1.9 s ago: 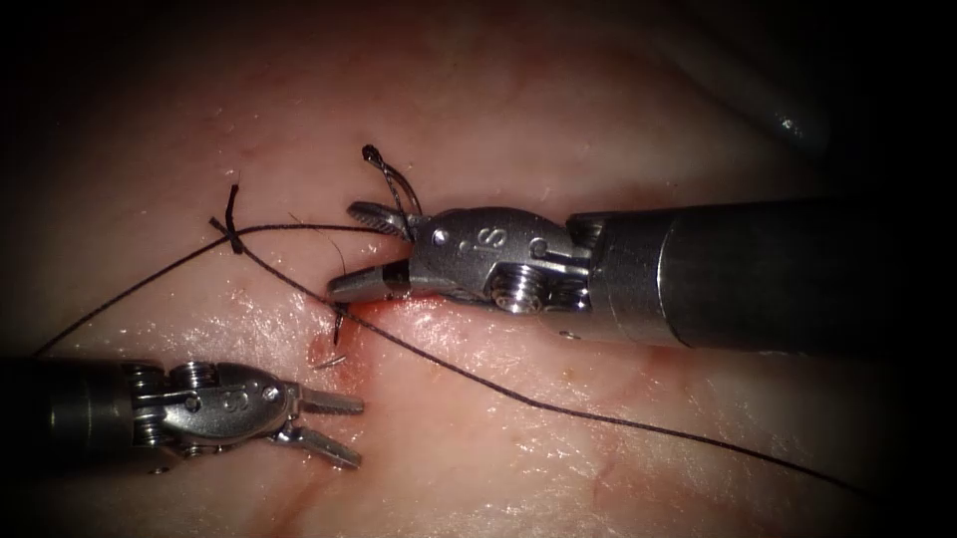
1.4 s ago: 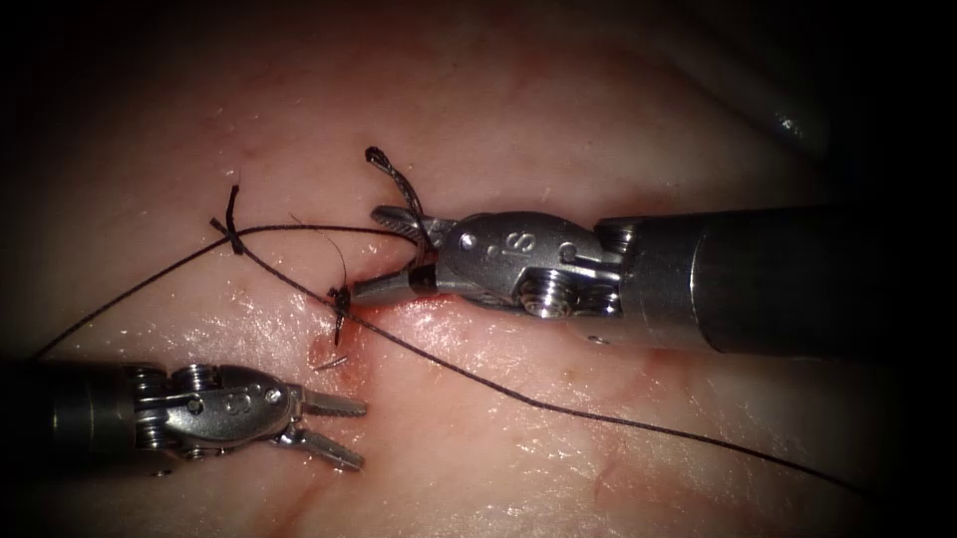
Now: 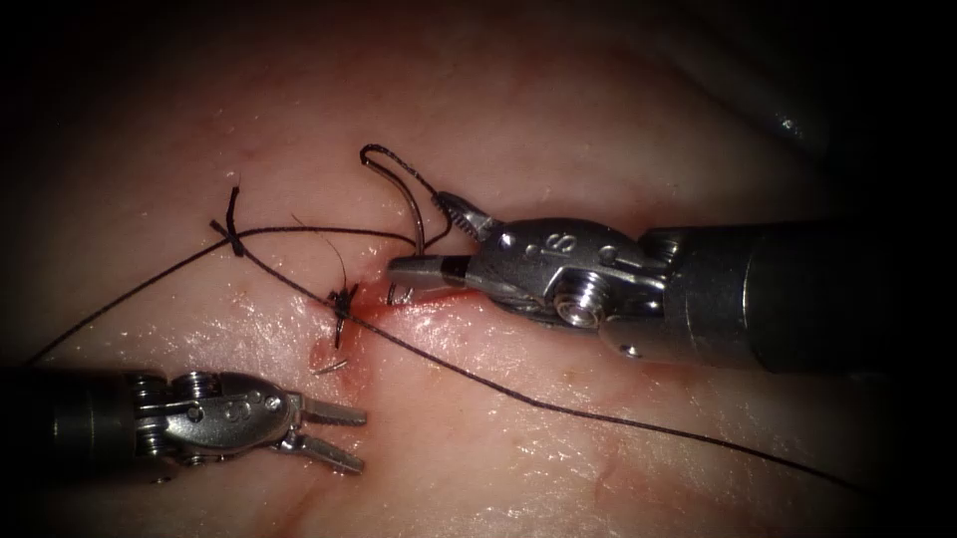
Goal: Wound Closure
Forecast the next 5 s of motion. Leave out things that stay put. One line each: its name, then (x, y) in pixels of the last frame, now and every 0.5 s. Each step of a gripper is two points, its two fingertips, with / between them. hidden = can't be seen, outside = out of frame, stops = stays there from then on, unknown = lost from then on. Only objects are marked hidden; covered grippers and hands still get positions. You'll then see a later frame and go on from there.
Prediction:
curved suture needle: (389, 262) (388, 260) (385, 260) (382, 265) (386, 260) (392, 255) (398, 250) (397, 253) (383, 269) (386, 271) (379, 282)
black suture thread: (217, 269) (215, 269) (211, 267) (208, 262) (205, 254) (205, 243) (206, 231) stops
left gripper: (366, 418)/(362, 469) (365, 418)/(360, 469) (365, 419)/(361, 469) (366, 423)/(362, 470) (362, 428)/(357, 473) (360, 432)/(356, 476) (360, 436)/(356, 478) (364, 438)/(360, 478) (374, 439)/(369, 475) (386, 438)/(383, 471) (386, 432)/(383, 465)
right gripper: (437, 196)/(389, 269) (438, 179)/(380, 247) (417, 177)/(367, 232) (393, 190)/(375, 208) (396, 181)/(378, 201) (394, 168)/(379, 188) (391, 155)/(381, 174) (379, 154)/(373, 174) (353, 173)/(351, 194) (365, 181)/(360, 202) (356, 188)/(352, 209)

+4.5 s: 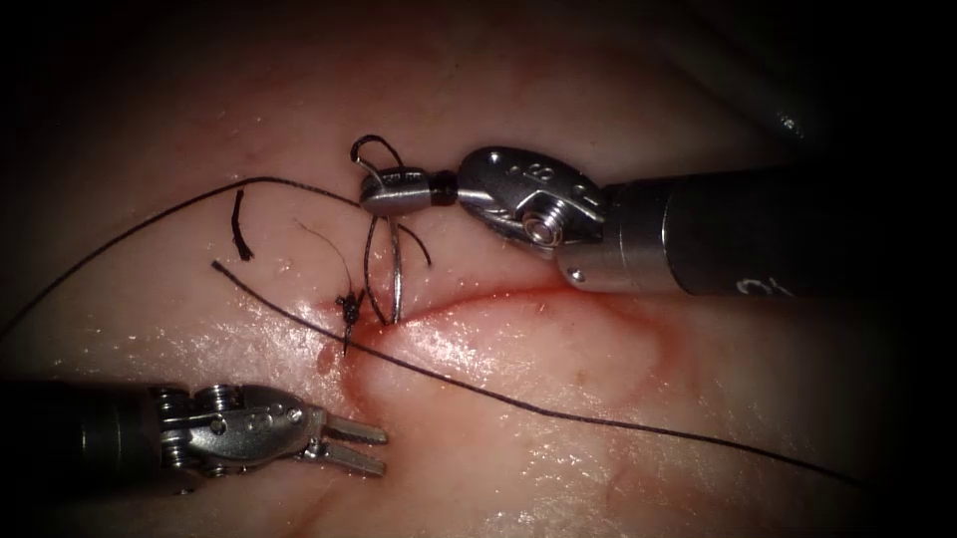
curved suture needle: (386, 271) (379, 282) (371, 298) (362, 330) (360, 365) (360, 387) (362, 387) (380, 314) stops
long black thread: (529, 400) (527, 405) (523, 410) (519, 416) (516, 421) (513, 429) (518, 426) (527, 397) stops
left gripper: (386, 438)/(383, 471) (386, 432)/(383, 465) (386, 428)/(383, 461) (386, 426)/(383, 459) (382, 423)/(378, 456) (376, 424)/(373, 458) (369, 424)/(367, 462) (363, 413)/(361, 465) (366, 393)/(354, 472) (378, 361)/(361, 469) (394, 356)/(382, 438)
right gripper: (365, 181)/(360, 202) (356, 188)/(352, 209) (344, 205)/(340, 226) (330, 244)/(326, 266) (325, 286)/(321, 308) (327, 314)/(323, 333) (346, 321)/(341, 346) (397, 269)/(386, 318) (452, 217)/(437, 272) (471, 226)/(453, 282) (481, 237)/(461, 294)

